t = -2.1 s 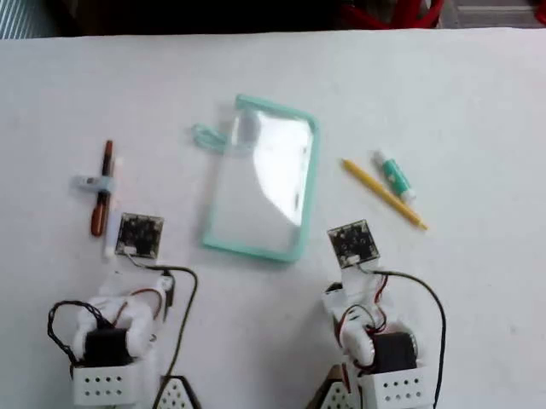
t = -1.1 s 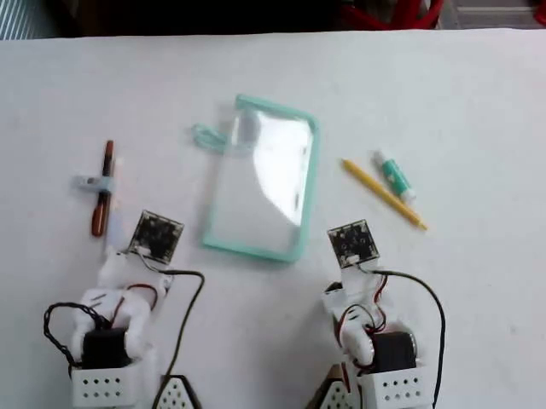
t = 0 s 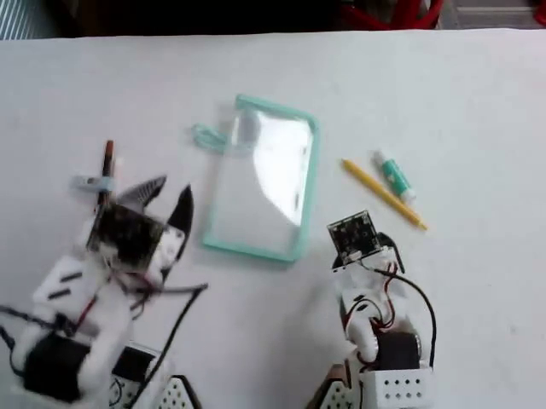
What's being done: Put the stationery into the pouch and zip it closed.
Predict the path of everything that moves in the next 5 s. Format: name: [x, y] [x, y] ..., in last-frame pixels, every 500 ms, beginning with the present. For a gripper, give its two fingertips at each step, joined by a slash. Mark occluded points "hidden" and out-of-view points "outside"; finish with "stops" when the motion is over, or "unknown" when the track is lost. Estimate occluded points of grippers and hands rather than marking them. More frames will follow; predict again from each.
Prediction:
clear pouch with teal trim: [262, 179] [262, 179] [262, 179] [262, 179] [262, 179] [263, 179] [264, 176] [259, 188] [232, 227] [233, 237] [236, 234]
left gripper: [165, 176]/[189, 184] [188, 133]/[217, 136] [197, 112]/[228, 117] [193, 124]/[218, 136] [200, 132]/[209, 139] [213, 127]/[221, 133] [224, 92]/[232, 98] [211, 43]/[219, 49] [193, 47]/[200, 52] [210, 67]/[217, 73] [225, 79]/[233, 85]
right gripper: [341, 251]/[380, 233] [341, 252]/[381, 235] [340, 254]/[380, 236] [339, 255]/[378, 238] [339, 255]/[378, 238] [339, 255]/[378, 238] [340, 251]/[379, 233] [353, 223]/[401, 206] [343, 212]/[421, 182] [235, 207]/[299, 157] [200, 200]/[254, 148]

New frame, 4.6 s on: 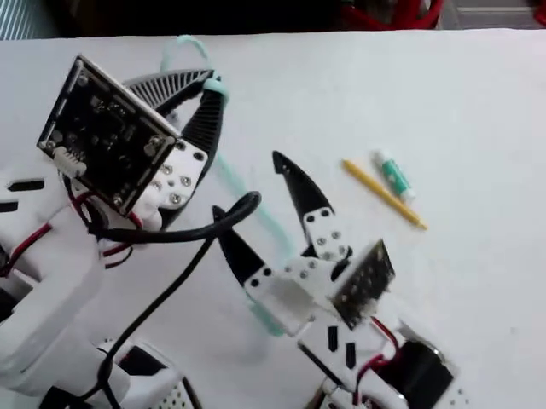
clear pouch with teal trim: [234, 239] [237, 235] [239, 238] [249, 243] [256, 243] [257, 254] [255, 267] [258, 271] [258, 273] stops
left gripper: [213, 71]/[220, 78] [225, 79]/[232, 85] [223, 80]/[230, 85] [223, 80]/[229, 85] [224, 82]/[231, 88] [224, 88]/[230, 94] [224, 89]/[231, 95] [240, 97]/[247, 104] stops
right gripper: [213, 206]/[275, 152] [199, 197]/[251, 146] [194, 183]/[232, 136] [211, 160]/[240, 136] [220, 173]/[275, 138] [216, 214]/[286, 160] [218, 249]/[281, 180] [201, 245]/[253, 181] [206, 250]/[254, 187] [209, 251]/[249, 196] [206, 254]/[230, 224]

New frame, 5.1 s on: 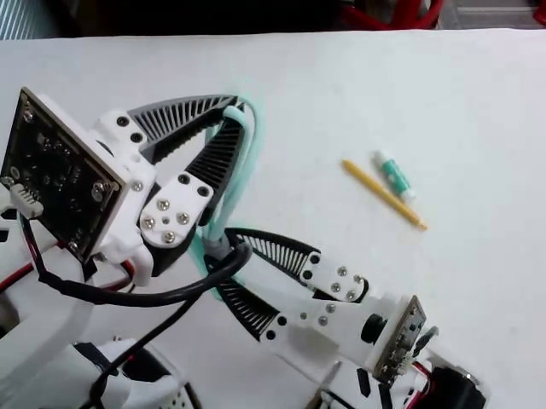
clear pouch with teal trim: [259, 276] [276, 234] [278, 207] [267, 209] [234, 171] [221, 159] [229, 192] [207, 228] [193, 243] [190, 237] [192, 214]
left gripper: [237, 96]/[244, 103] [178, 109]/[260, 158] [175, 166]/[242, 202] [191, 183]/[254, 217] [157, 163]/[229, 182] [149, 163]/[220, 190] [186, 181]/[247, 241] [165, 180]/[227, 243] [171, 191]/[229, 248] [181, 204]/[213, 234] [183, 197]/[202, 209]
right gripper: [205, 255]/[225, 230] [273, 161]/[304, 150] [276, 115]/[303, 107] [245, 97]/[272, 88] [211, 107]/[244, 95] [193, 116]/[228, 103] [177, 122]/[210, 107] [156, 158]/[187, 138] [162, 165]/[191, 141] [170, 163]/[198, 140] [215, 130]/[239, 115]

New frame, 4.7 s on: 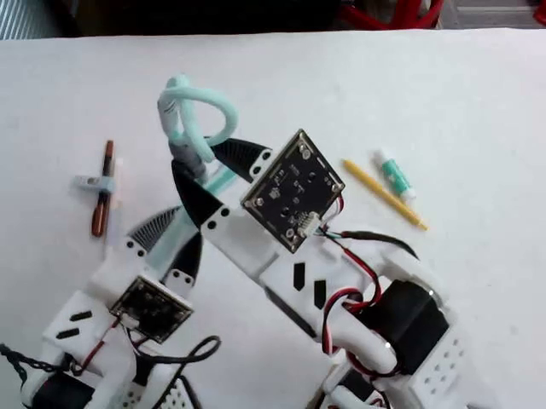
clear pouch with teal trim: [188, 232] [196, 201] [204, 185] [214, 178] [217, 184] [222, 198] [220, 199] [214, 194] [208, 189] [206, 174] [205, 157]
left gripper: [185, 206]/[200, 220] [181, 191]/[203, 202] [183, 178]/[206, 186] [188, 166]/[211, 172] [194, 172]/[215, 178] [202, 186]/[223, 195] [200, 192]/[222, 200] [192, 192]/[214, 198] [183, 192]/[207, 196] [180, 178]/[206, 182] [178, 160]/[206, 164]
right gripper: [173, 160]/[201, 139] [243, 109]/[265, 99] [292, 90]/[329, 82] [326, 92]/[394, 78] [329, 105]/[400, 85] [309, 96]/[366, 87] [314, 91]/[364, 87] [340, 94]/[386, 91] [366, 97]/[408, 94] [365, 125]/[400, 116] [358, 158]/[386, 144]

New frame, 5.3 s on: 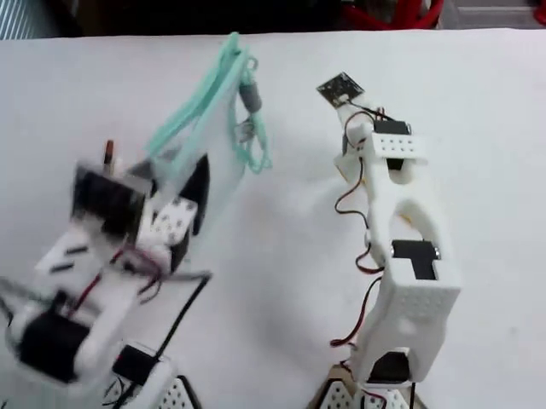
clear pouch with teal trim: [205, 147] [230, 155] [250, 162] stops
yellow pen: [385, 194] [384, 195] [374, 186] [331, 141] [288, 96] [252, 66] [246, 96] [247, 128] hidden hidden hidden
left gripper: [177, 149]/[206, 154] [206, 157]/[235, 162] [229, 164]/[258, 168] stops
right gripper: [353, 178]/[377, 160] [356, 177]/[371, 164] [350, 166]/[360, 158] [315, 112]/[328, 107] [279, 58]/[297, 56] [248, 21]/[269, 21] [237, 55]/[257, 52] [251, 90]/[278, 83] [312, 81]/[357, 71] [346, 127]/[382, 117] [381, 174]/[408, 163]

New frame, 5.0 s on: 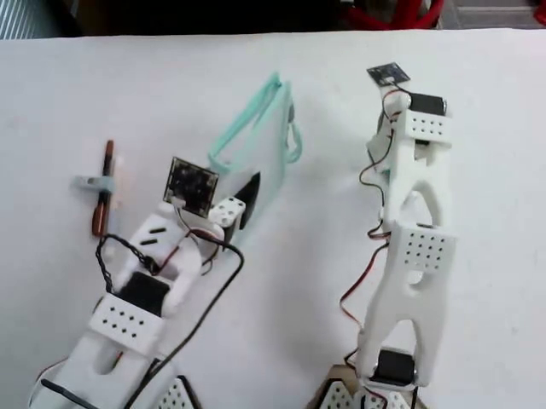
green and white glue stick: [395, 176] hidden hidden hidden [232, 73] [246, 114] hidden hidden hidden hidden hidden
left gripper: [227, 164]/[258, 172] [227, 164]/[258, 172] [227, 164]/[258, 172] [227, 164]/[258, 172] [227, 164]/[258, 172] [228, 165]/[260, 174] [227, 165]/[259, 172] [227, 164]/[258, 172] [227, 164]/[259, 172] [191, 167]/[233, 178] [102, 175]/[166, 191]
right gripper: [381, 174]/[408, 163] [395, 141]/[413, 133] [346, 117]/[366, 109] [281, 94]/[305, 88] [217, 72]/[244, 66] [230, 112]/[256, 106] [247, 117]/[290, 102] [275, 89]/[322, 80] [269, 91]/[304, 87] [268, 88]/[285, 89] [268, 89]/[284, 89]

